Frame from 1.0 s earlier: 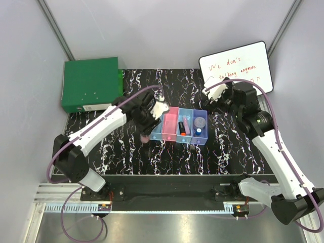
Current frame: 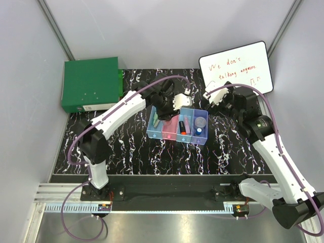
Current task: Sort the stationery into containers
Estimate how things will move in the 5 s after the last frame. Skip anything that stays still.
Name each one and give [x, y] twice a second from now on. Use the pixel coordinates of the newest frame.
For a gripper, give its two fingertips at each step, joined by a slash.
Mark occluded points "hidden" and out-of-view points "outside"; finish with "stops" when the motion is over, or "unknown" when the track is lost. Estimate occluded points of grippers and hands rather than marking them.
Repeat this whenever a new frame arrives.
robot's left gripper: [170, 112]/[170, 120] [173, 115]/[173, 122] [173, 112]/[174, 119] [173, 110]/[173, 118] [174, 106]/[175, 116] [176, 98]/[178, 109] [154, 74]/[161, 86] [146, 93]/[155, 107] [138, 92]/[149, 109] [137, 99]/[147, 115] [135, 101]/[146, 117]
robot's right gripper: [216, 106]/[228, 92] [217, 107]/[229, 93] [216, 107]/[229, 94] [216, 107]/[229, 93] [216, 109]/[229, 96] [217, 116]/[229, 103] [220, 126]/[220, 126] [216, 131]/[216, 131] [211, 129]/[211, 129] [209, 122]/[209, 122] [205, 116]/[205, 116]

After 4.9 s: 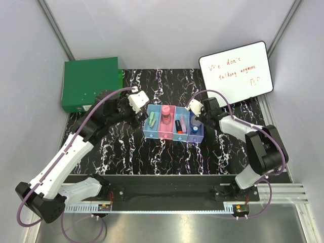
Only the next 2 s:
robot's left gripper: [136, 100]/[147, 116] [135, 102]/[146, 118] [134, 103]/[145, 118] [119, 104]/[134, 119] [99, 118]/[118, 127]
robot's right gripper: [206, 119]/[206, 119] [203, 112]/[203, 112] [202, 112]/[204, 109] [209, 89]/[224, 76] [221, 108]/[241, 96]

